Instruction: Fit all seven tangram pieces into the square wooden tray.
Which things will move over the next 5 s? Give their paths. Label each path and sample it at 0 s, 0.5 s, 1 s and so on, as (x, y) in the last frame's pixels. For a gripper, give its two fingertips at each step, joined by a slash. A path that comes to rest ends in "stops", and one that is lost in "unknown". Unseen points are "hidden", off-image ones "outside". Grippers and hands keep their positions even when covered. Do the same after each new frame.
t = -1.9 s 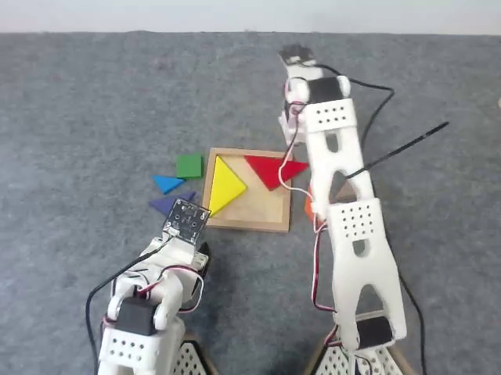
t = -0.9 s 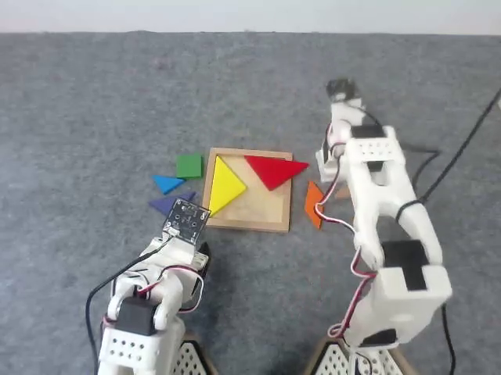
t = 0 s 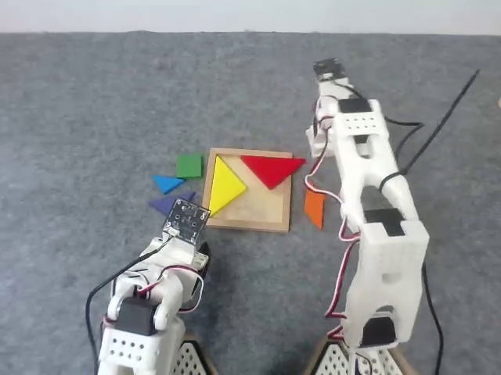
large red triangle: (272, 169) (250, 173) (250, 173) (250, 173) (250, 173) (250, 173) (250, 173) (250, 173) (250, 173) (250, 173) (259, 171)
right gripper: (320, 156)/(328, 155) (292, 167)/(300, 165) (297, 172)/(305, 170) (302, 177)/(311, 175) (297, 181)/(305, 179) (281, 184)/(291, 181) (281, 184)/(293, 181) (280, 185)/(292, 182) (277, 189)/(289, 185) (277, 194)/(289, 190) (289, 191)/(302, 188)

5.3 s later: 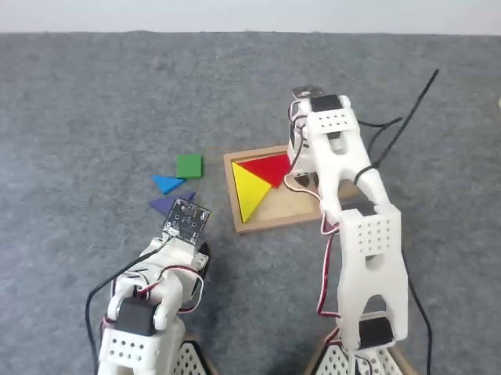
square wooden tray: (272, 188) (262, 188) stops
large red triangle: (270, 168) (257, 166) stops
large yellow triangle: (249, 190) (238, 193) stops
orange parallelogram: (329, 205) (327, 204) (327, 204) (327, 204) (330, 205) (345, 212) (373, 211) (425, 223) (426, 225) (427, 228) (427, 230)
right gripper: (305, 186)/(317, 184) (273, 174)/(285, 171) (277, 168)/(289, 165) (309, 173)/(323, 170) (323, 209)/(342, 203) (340, 205)/(353, 204) (366, 204)/(379, 209) (424, 212)/(437, 219) (429, 219)/(442, 226) (419, 220)/(435, 227) (407, 218)/(427, 227)

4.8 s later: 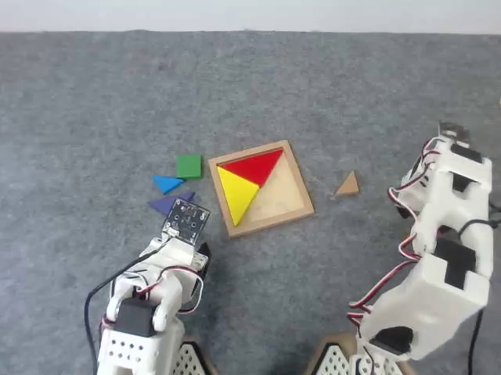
square wooden tray: (261, 188) (261, 188) (261, 188) (261, 188) (261, 188) (261, 188) (266, 186) (270, 183) stops
large red triangle: (256, 166) (256, 166) (256, 166) (256, 166) (256, 166) (256, 166) (260, 163) (265, 160) stops
large yellow triangle: (237, 193) (237, 193) (237, 193) (237, 193) (237, 193) (237, 193) (243, 190) (248, 186) stops
orange parallelogram: (427, 230) hidden hidden (396, 216) (343, 197) (285, 181) (289, 176) (293, 171) stops
right gripper: (405, 216)/(425, 225) (409, 220)/(429, 229) (408, 223)/(425, 231) (389, 210)/(404, 214) (335, 190)/(351, 190) (275, 179)/(291, 173) (276, 171)/(294, 165) (277, 162)/(297, 157) (287, 151)/(307, 147) (306, 158)/(324, 155) (327, 195)/(343, 192)

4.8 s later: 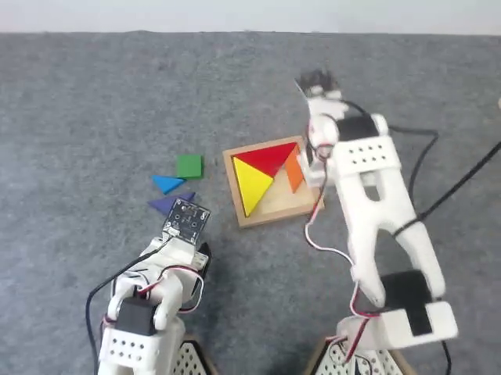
small tan triangle: hidden hidden (348, 185) hidden (349, 185) (351, 187) (354, 186) (347, 187) (341, 187) (341, 173) hidden
left gripper: (199, 244)/(206, 245) (202, 244)/(209, 246) (199, 245)/(206, 247) (187, 245)/(194, 249) stops
right gripper: (315, 184)/(332, 180) (344, 211)/(359, 210) (368, 230)/(381, 230) (346, 193)/(361, 192) (338, 179)/(358, 180) (341, 184)/(360, 185) (345, 181)/(362, 183) (338, 184)/(354, 185) (332, 185)/(348, 185) (333, 170)/(349, 170) (282, 173)/(294, 162)

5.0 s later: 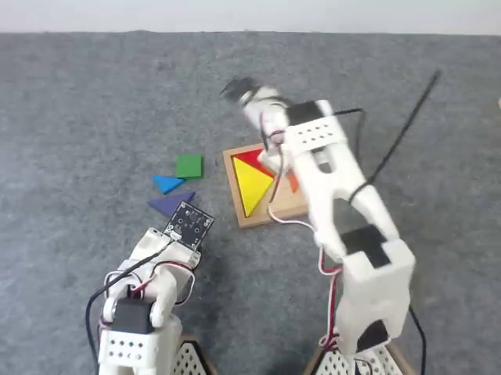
right gripper: (282, 173)/(294, 162) (271, 180)/(275, 165) (278, 169)/(285, 155) (282, 173)/(294, 162) (277, 187)/(287, 177) (276, 174)/(284, 167) (269, 173)/(276, 167) (268, 181)/(275, 176) (277, 185)/(284, 180) (276, 183)/(283, 179) (271, 175)/(278, 172)

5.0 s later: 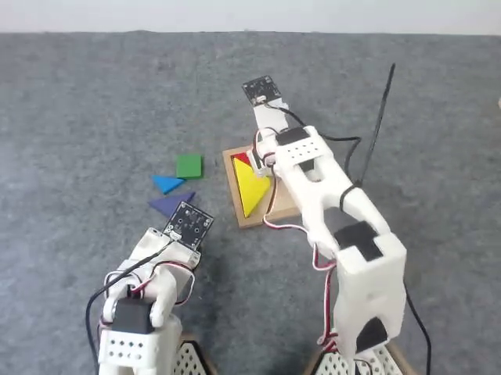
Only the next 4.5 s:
left gripper: (187, 247)/(194, 251) (187, 247)/(194, 251) (187, 247)/(194, 251) (187, 247)/(194, 251) (187, 247)/(194, 251) (170, 241)/(177, 244) (166, 206)/(175, 210) (170, 171)/(189, 174) (173, 166)/(201, 170) (174, 167)/(203, 172)
right gripper: (271, 175)/(278, 172) (273, 183)/(280, 180) (277, 188)/(284, 185) (270, 178)/(277, 175) (275, 177)/(282, 174) (324, 210)/(332, 208) (353, 230)/(361, 229) (366, 239)/(374, 238) stops

